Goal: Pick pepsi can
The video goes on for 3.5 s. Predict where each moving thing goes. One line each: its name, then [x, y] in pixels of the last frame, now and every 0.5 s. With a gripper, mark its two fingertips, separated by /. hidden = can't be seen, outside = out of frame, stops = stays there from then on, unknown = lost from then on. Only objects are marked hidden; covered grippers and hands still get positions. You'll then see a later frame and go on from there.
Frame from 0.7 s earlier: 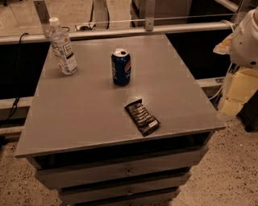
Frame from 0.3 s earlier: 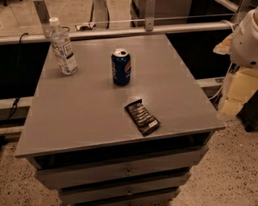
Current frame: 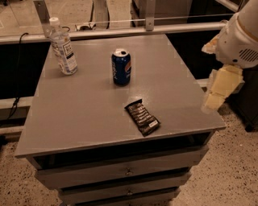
blue Pepsi can: [121, 67] [121, 67] [121, 67] [121, 67] [119, 68] [117, 68] [124, 62] [130, 58]
robot gripper: [207, 110]/[203, 49] [172, 95]/[176, 46] [145, 87]/[155, 45] [123, 83]/[137, 46] [111, 80]/[123, 52] [106, 76]/[113, 59] [112, 69]/[117, 56] [118, 63]/[122, 51]

